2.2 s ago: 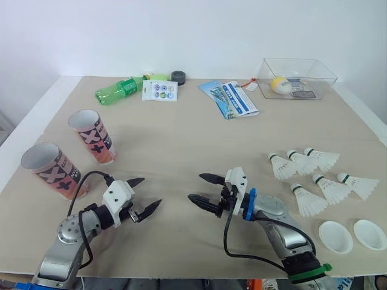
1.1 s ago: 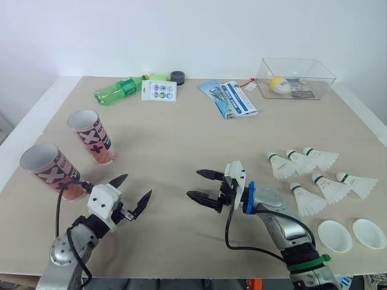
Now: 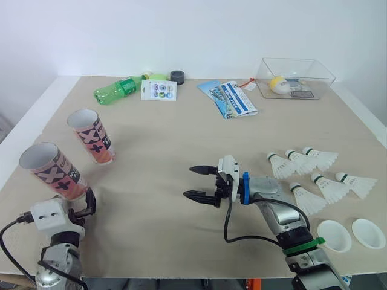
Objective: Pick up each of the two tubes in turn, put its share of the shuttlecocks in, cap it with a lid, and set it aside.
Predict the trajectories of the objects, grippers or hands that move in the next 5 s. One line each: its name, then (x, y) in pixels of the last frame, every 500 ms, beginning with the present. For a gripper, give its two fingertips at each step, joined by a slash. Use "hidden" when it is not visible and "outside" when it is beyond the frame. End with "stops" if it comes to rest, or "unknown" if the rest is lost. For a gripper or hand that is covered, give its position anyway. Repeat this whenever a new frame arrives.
pink shuttlecock tube: (56, 172) (57, 170) (57, 169) (92, 171) (126, 173) (165, 167) (182, 172) (188, 170) (190, 170) stops
left gripper: (59, 190)/(90, 187) (61, 185)/(90, 183) (62, 180)/(90, 179) (93, 180)/(117, 187) (123, 180)/(145, 195) (162, 176)/(170, 196) (170, 179)/(171, 197) (174, 176)/(175, 193) (176, 176)/(177, 193) stops
right gripper: (189, 169)/(183, 193) (191, 169)/(185, 193) (194, 169)/(186, 193) (196, 167)/(189, 192) (198, 166)/(192, 191) (201, 175)/(199, 205) (222, 165)/(212, 189) (270, 174)/(250, 195) (314, 197)/(282, 207) (317, 207)/(286, 211) (308, 202)/(289, 203)

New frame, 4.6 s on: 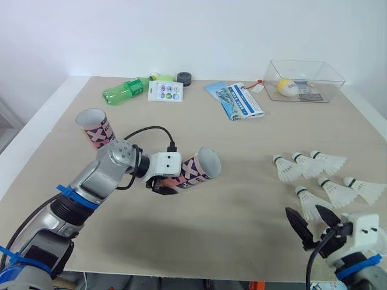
pink shuttlecock tube: (192, 170) (192, 170) (193, 169) (195, 164) (197, 160) stops
white shuttlecock: (311, 203) (309, 200) (301, 193) (270, 171) (240, 149) (222, 135) hidden hidden hidden hidden hidden
white shuttlecock: (287, 169) (287, 169) (287, 169) (288, 169) (289, 169) (289, 169) (289, 169) (289, 169) (289, 168) (288, 163) (281, 145)
left gripper: (178, 176)/(178, 193) (178, 176)/(178, 193) (178, 175)/(179, 192) (181, 171)/(181, 188) (183, 166)/(184, 183) (185, 163)/(186, 180) stops
right gripper: (316, 205)/(285, 208) (307, 201)/(289, 202) (294, 194)/(287, 193) (265, 174)/(261, 176) (237, 154)/(234, 159) (233, 136)/(227, 147) (265, 123)/(250, 143) (289, 149)/(266, 163) (291, 168)/(265, 172) (282, 162)/(269, 164) (273, 145)/(268, 147)

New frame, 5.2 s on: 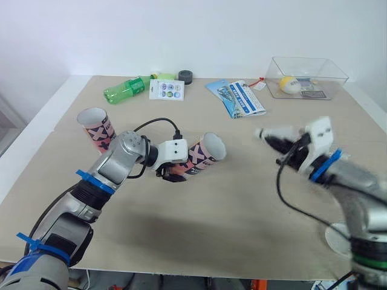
pink shuttlecock tube: (198, 157) (201, 156) (201, 156) (203, 157) (204, 158) (205, 159) (206, 159) (206, 159) (207, 158) (211, 157) (211, 158)
white shuttlecock: (278, 135) (232, 130) (220, 141) hidden hidden hidden hidden hidden hidden hidden hidden
white shuttlecock: hidden (338, 190) (338, 190) (338, 190) (338, 190) (338, 190) (339, 190) (334, 186) (291, 151) (243, 135) (226, 144)
white round lid: (342, 241) (341, 239) (341, 239) (341, 239) (341, 238) (341, 239) (342, 240) (343, 241) (344, 242) (349, 245) (349, 245)
left gripper: (185, 163)/(186, 179) (189, 163)/(190, 179) (189, 163)/(190, 179) (190, 164)/(192, 180) (192, 165)/(194, 181) (193, 165)/(195, 182) (194, 166)/(195, 183) (194, 166)/(195, 184) (195, 165)/(197, 183) (198, 165)/(201, 183) (199, 166)/(201, 184)
right gripper: (270, 135)/(265, 138) (230, 137)/(228, 143) (218, 137)/(220, 152) (280, 166)/(271, 177) (342, 196)/(321, 203) (359, 203)/(333, 205) (346, 196)/(317, 192) (330, 190)/(320, 190) (289, 156)/(285, 160) (244, 138)/(243, 147) (228, 128)/(232, 148)

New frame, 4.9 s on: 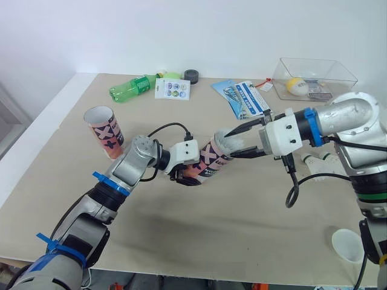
pink shuttlecock tube: (211, 158) (211, 158) (211, 158) (210, 157) (212, 157) (214, 159) (217, 164) (220, 169) (222, 170) stops
white shuttlecock: (227, 143) (221, 148) hidden hidden hidden (222, 152) (222, 157) (222, 163) (224, 162) (223, 164) (223, 165)
white round lid: (349, 245) (349, 245) (349, 245) (348, 244) (349, 245) (349, 245) (348, 243) (347, 241) (345, 239) (344, 237) (343, 235)
left gripper: (199, 166)/(201, 184) (199, 166)/(201, 183) (200, 165)/(202, 182) (199, 164)/(201, 181) (200, 164)/(202, 181) (203, 166)/(206, 184) (209, 171)/(214, 189) (214, 176)/(222, 194) (219, 177)/(229, 195) stops
right gripper: (224, 137)/(230, 155) (245, 93)/(242, 124) (223, 132)/(223, 145) (206, 155)/(209, 158) (219, 139)/(221, 143) (244, 139)/(244, 146) (282, 165)/(279, 179) (319, 192)/(314, 213) (344, 207)/(341, 233) (347, 210)/(346, 235) (339, 217)/(338, 226)

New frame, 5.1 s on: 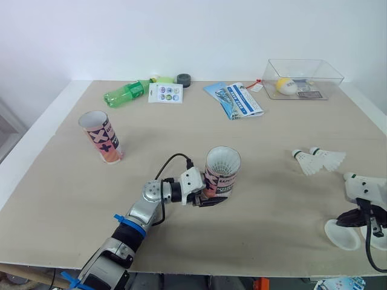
pink shuttlecock tube: (221, 173) (218, 169) (219, 168) (219, 167) stops
white round lid: (342, 234) (305, 193) (271, 176) (237, 158) (222, 151) stops
left gripper: (218, 179)/(228, 197) (215, 176)/(225, 194) (215, 174)/(224, 192) (215, 173)/(224, 191) stops
right gripper: (337, 219)/(336, 224) (301, 176)/(300, 179) (264, 162)/(264, 166) (227, 148)/(228, 153) (212, 141)/(214, 145) (211, 137)/(214, 141) (210, 128)/(217, 142) (219, 125)/(225, 139) (221, 139)/(223, 145) (216, 147)/(217, 151) (208, 146)/(210, 150)

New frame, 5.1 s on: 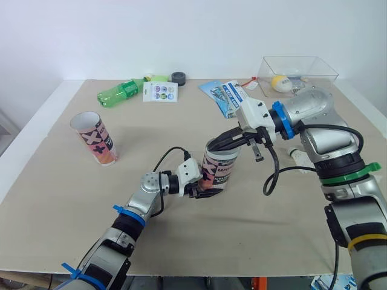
pink shuttlecock tube: (218, 165) (218, 164) (219, 165) (217, 164) (216, 164) (215, 165) (218, 166) (221, 167) (220, 167) (217, 167) (209, 168)
white round lid: (222, 149) (221, 148) (222, 149) (220, 148) (218, 148) (217, 149) (221, 150) (224, 150) (224, 151) (220, 152) (211, 153)
left gripper: (214, 171)/(223, 189) (214, 171)/(223, 189) (216, 172)/(225, 190) (215, 171)/(224, 189) (214, 171)/(223, 188) (214, 171)/(223, 188) (216, 172)/(226, 190) (213, 168)/(223, 194) (204, 172)/(212, 198) (196, 174)/(202, 201) (187, 175)/(195, 202)
right gripper: (207, 146)/(208, 150) (216, 124)/(223, 146) (216, 134)/(218, 141) (212, 147)/(213, 152) (209, 147)/(211, 151) (211, 143)/(212, 147) (227, 127)/(227, 132) (244, 152)/(241, 175) (230, 165)/(224, 187) (218, 173)/(209, 195) (210, 173)/(196, 196)

